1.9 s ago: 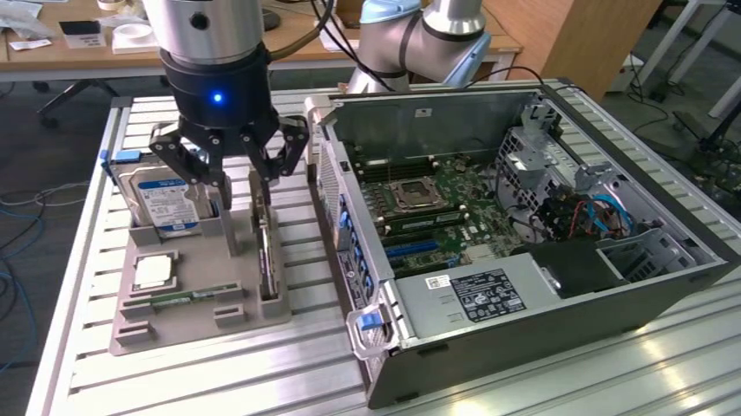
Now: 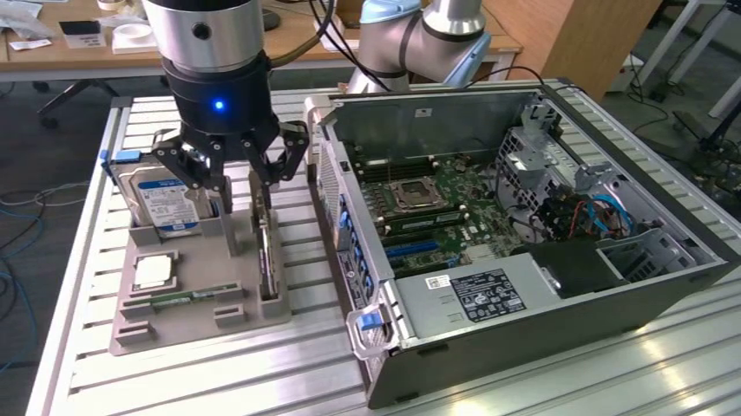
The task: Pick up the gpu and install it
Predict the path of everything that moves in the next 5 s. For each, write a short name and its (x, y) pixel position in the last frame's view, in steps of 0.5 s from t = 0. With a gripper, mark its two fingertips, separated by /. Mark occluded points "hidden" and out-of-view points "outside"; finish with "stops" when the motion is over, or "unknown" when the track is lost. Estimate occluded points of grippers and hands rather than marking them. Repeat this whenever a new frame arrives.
black two-finger gripper: (228, 213)/(269, 208) (228, 213)/(269, 209) (228, 214)/(269, 209) (228, 215)/(269, 210) (229, 217)/(269, 212) (229, 219)/(270, 214) (230, 221)/(270, 216) (231, 222)/(270, 218) stops

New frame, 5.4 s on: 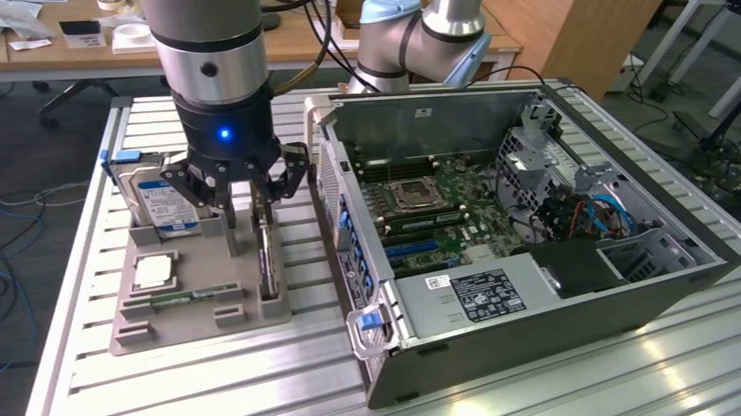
black two-finger gripper: (232, 228)/(271, 223) (232, 228)/(271, 223) (236, 230)/(274, 225) (238, 234)/(276, 229) (240, 239)/(277, 233) (241, 242)/(278, 237) (241, 242)/(278, 238) (242, 246)/(278, 241) (243, 249)/(279, 244) stops

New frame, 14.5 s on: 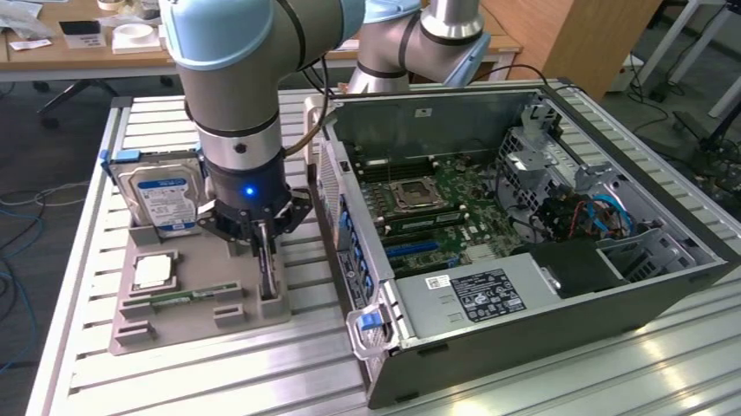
graphics card: (264, 237) (263, 231) (262, 225) (261, 220) (261, 215) (259, 208) (258, 201) (257, 195) (255, 189) (254, 183) (254, 178)
black two-finger gripper: (255, 257)/(274, 254) (253, 250)/(274, 248) (252, 244)/(273, 242) (251, 238)/(272, 236) (250, 232)/(271, 230) (248, 225)/(270, 223) (247, 218)/(269, 216) (247, 211)/(269, 209) (245, 204)/(268, 201) (244, 198)/(267, 195) (242, 192)/(266, 190)

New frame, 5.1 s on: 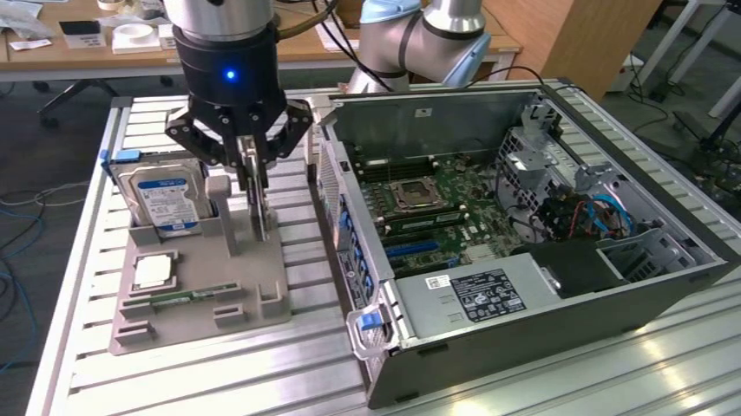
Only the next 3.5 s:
graphics card: (254, 177) (252, 172) (252, 167) (251, 163) (251, 160) (250, 157) stops
black two-finger gripper: (242, 191)/(265, 188) (242, 186)/(265, 184) (240, 181)/(265, 179) (240, 177)/(264, 174) (239, 174)/(264, 171) (239, 171)/(263, 168) (238, 168)/(263, 165) (237, 165)/(263, 162)

